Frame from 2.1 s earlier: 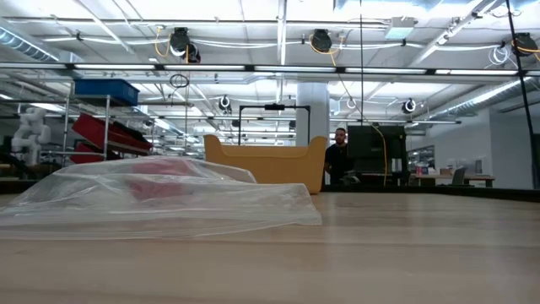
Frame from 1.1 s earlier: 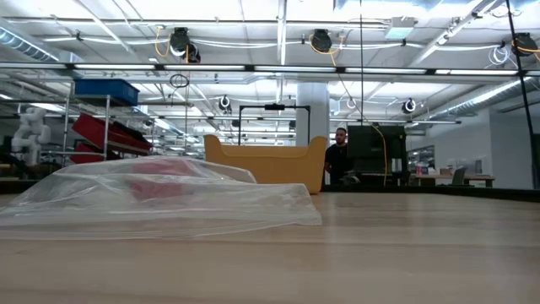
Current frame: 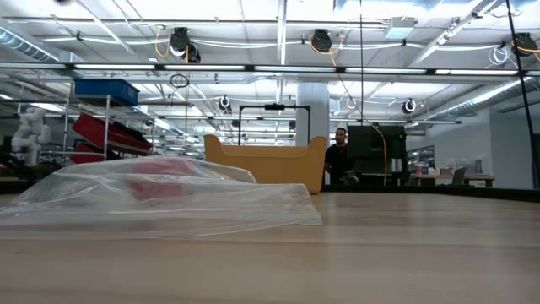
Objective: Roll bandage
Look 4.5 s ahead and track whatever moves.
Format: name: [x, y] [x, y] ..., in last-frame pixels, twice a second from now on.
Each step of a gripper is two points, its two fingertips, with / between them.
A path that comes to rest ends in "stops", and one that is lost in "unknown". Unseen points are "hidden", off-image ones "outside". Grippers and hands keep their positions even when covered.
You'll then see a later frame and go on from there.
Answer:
robot's left gripper: outside [154, 203]/[69, 271] [164, 206]/[100, 274] [154, 221]/[71, 302] [127, 232]/outside [152, 232]/outside [153, 242]/outside [175, 203]/[119, 285] [186, 183]/[155, 253] [191, 177]/[173, 235]

